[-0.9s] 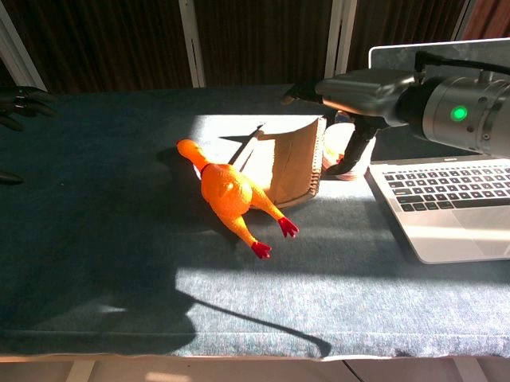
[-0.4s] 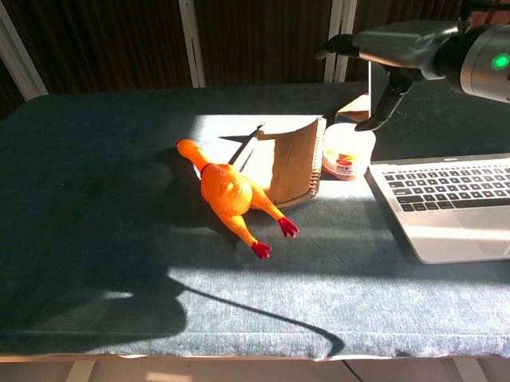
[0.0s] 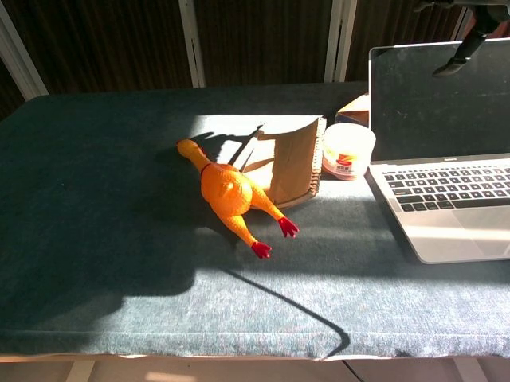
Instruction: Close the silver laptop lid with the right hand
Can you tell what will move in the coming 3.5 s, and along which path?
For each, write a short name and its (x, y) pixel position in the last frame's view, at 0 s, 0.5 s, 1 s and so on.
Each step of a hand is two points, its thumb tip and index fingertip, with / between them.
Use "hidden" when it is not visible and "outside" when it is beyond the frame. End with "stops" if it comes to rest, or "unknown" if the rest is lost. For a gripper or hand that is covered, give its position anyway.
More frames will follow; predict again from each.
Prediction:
silver laptop: (465, 154) (465, 154) (467, 155) (474, 160) (480, 188) (482, 199) (483, 209) (484, 212)
clear plastic jar: (348, 151) (348, 151) (348, 153) (351, 156) (361, 159) stops
brown spiral notebook: (278, 165) (278, 165) (278, 165) (281, 167) (284, 174) stops
right robot hand: (433, 75)/(414, 10) (453, 98)/(443, 40) (467, 89)/(456, 37) outside outside outside outside outside

